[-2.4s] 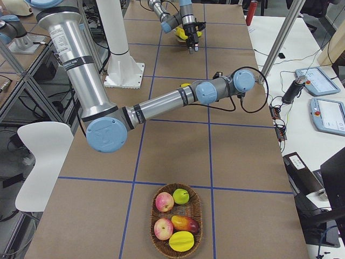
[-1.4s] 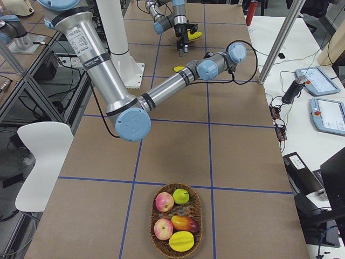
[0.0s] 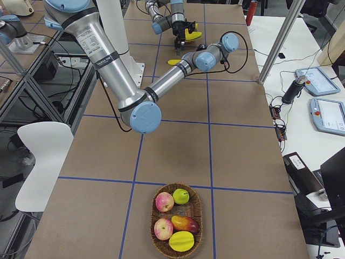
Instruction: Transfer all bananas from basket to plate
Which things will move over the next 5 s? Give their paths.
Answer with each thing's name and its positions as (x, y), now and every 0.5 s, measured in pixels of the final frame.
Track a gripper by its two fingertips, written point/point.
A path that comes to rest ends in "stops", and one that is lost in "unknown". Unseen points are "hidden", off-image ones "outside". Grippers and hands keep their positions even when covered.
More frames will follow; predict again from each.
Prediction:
yellow banana: (182, 63) (181, 62) (181, 62) (181, 62) (181, 61) (181, 61) (181, 61) (182, 61) (184, 59) (189, 51) (195, 43)
robot's left gripper: (179, 55)/(182, 50) (177, 57)/(180, 51) (176, 60)/(179, 54) (178, 64)/(181, 59) (179, 66)/(183, 61) (180, 67)/(183, 63) (181, 67)/(183, 65) (182, 67)/(183, 65) (182, 67)/(184, 65) (187, 64)/(188, 63) (194, 49)/(195, 48)
robot's right gripper: (194, 58)/(194, 64) (192, 57)/(192, 63) (192, 57)/(193, 62) (192, 56)/(193, 62) (192, 56)/(193, 62) (192, 57)/(193, 62) (193, 56)/(193, 63) (195, 52)/(196, 67) (205, 56)/(206, 72) (219, 80)/(219, 94) (216, 103)/(218, 116)

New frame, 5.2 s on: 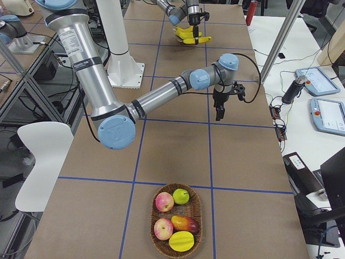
yellow banana: (197, 40) (194, 31) (193, 28) (191, 27) (190, 27) (190, 29) (190, 30) (190, 32) stops
robot's left gripper: (197, 44)/(197, 43) (197, 33)/(195, 34) (194, 24)/(192, 26) (192, 21)/(189, 23) (192, 22)/(190, 24) (192, 25)/(189, 27) (191, 28)/(188, 30) (191, 28)/(188, 31) (193, 26)/(186, 32) (193, 27)/(186, 32) (199, 21)/(192, 27)
robot's right gripper: (215, 108)/(218, 121) (214, 118)/(217, 131) (213, 121)/(215, 134) (212, 122)/(215, 135) (212, 122)/(215, 136) (212, 123)/(215, 136) (212, 123)/(215, 136) (212, 123)/(214, 136) (212, 123)/(214, 136) (212, 123)/(214, 136) (213, 124)/(217, 138)

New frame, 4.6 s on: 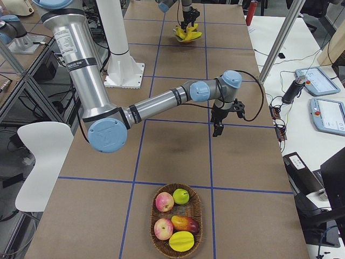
robot's left gripper: (193, 27)/(186, 32) (201, 19)/(194, 24) (207, 5)/(202, 10) outside/(203, 0) outside outside outside outside stops
robot's right gripper: (212, 123)/(214, 136) (214, 126)/(217, 140) (214, 141)/(219, 157) (208, 164)/(210, 184) (195, 185)/(195, 207) (191, 187)/(191, 208) (197, 182)/(197, 203) (201, 177)/(201, 197) (202, 162)/(202, 182) (200, 161)/(200, 180) (199, 161)/(198, 179)

